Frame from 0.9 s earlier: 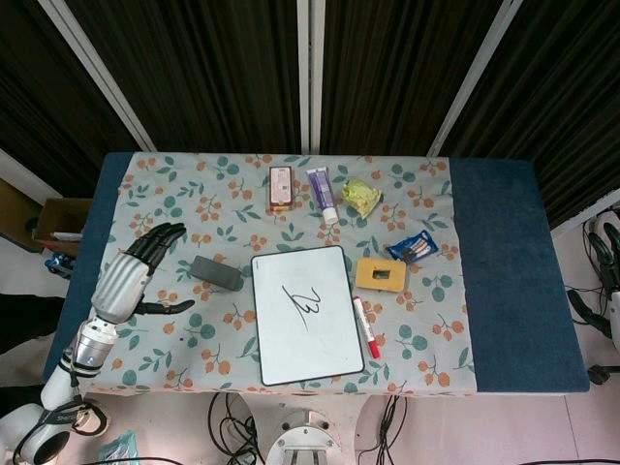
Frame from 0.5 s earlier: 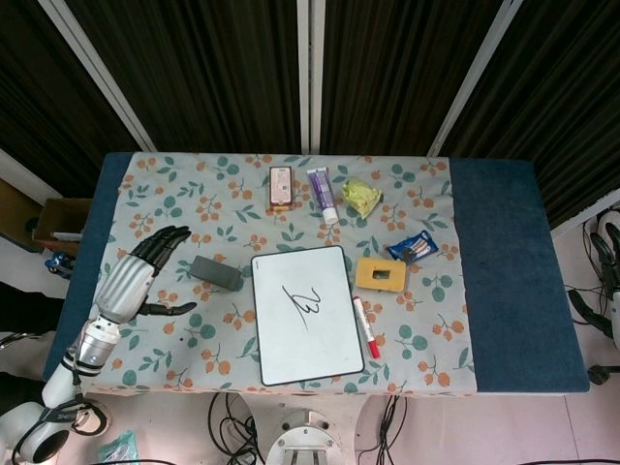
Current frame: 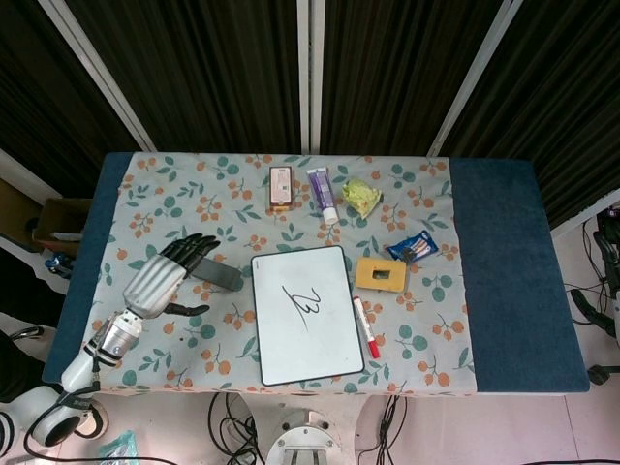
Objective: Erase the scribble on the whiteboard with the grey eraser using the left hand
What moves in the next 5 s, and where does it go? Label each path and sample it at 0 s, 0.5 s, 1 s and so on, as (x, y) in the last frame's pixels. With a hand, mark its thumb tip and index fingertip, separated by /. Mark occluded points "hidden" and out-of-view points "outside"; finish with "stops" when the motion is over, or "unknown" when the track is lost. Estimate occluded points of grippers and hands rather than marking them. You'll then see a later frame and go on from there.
grey eraser: (215, 273) (215, 273) (215, 273) (215, 273) (223, 277) (270, 309) (299, 332) (302, 326) (299, 292) (299, 275) (309, 310)
left robot hand: (208, 307)/(219, 242) (223, 293)/(250, 254) (205, 293)/(233, 261) (201, 292)/(228, 261) (207, 297)/(237, 264) (247, 327)/(283, 298) (274, 350)/(313, 322) (281, 345)/(316, 315) (282, 312)/(312, 281) (285, 295)/(312, 263) (291, 328)/(323, 299)
right robot hand: (573, 290)/(595, 232) (582, 291)/(604, 232) (583, 292)/(605, 234) (577, 292)/(603, 234) (580, 291)/(604, 237) (586, 289)/(609, 247) (591, 287)/(613, 254) (591, 287)/(613, 254) (590, 287)/(613, 254) (595, 288)/(615, 254) (598, 289)/(617, 255)

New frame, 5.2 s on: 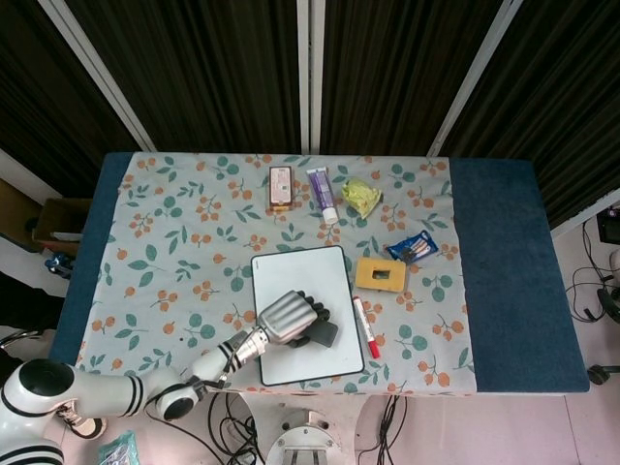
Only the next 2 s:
grey eraser: (312, 328) (281, 334) (236, 270) (215, 255) (214, 256)
left robot hand: (292, 345)/(326, 317) (259, 352)/(295, 322) (219, 290)/(248, 257) (207, 272)/(226, 228) (203, 280)/(201, 225)
right robot hand: (599, 289)/(617, 255) (592, 289)/(614, 255) (588, 291)/(612, 255) (589, 292)/(613, 255) (600, 303)/(616, 262)

